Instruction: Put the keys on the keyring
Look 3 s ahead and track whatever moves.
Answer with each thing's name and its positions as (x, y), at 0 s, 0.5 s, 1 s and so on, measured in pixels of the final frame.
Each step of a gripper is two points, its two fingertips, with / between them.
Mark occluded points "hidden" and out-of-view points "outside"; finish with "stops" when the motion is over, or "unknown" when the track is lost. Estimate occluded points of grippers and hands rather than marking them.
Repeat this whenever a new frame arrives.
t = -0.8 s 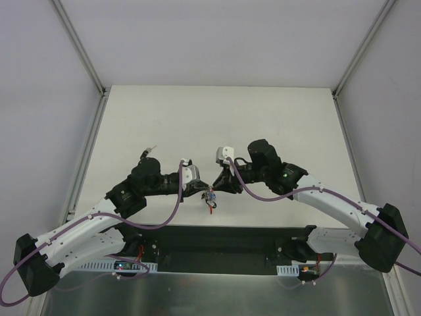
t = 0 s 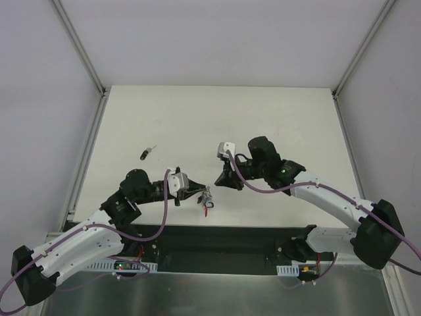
keyring holder with red handle and tagged keys: (207, 199) (207, 196) (211, 161) (211, 154) (209, 159) stops
robot's left gripper: (206, 186)/(206, 186) (207, 180)/(207, 180) (210, 123)/(210, 123) (207, 161)/(207, 161) (188, 161)/(206, 167) (150, 148)/(173, 150) (134, 153)/(158, 153)
robot's right gripper: (215, 184)/(215, 184) (222, 177)/(227, 167) (246, 161)/(267, 151) (252, 166)/(274, 156) (261, 173)/(283, 164) (288, 163)/(315, 164) (295, 162)/(321, 167)

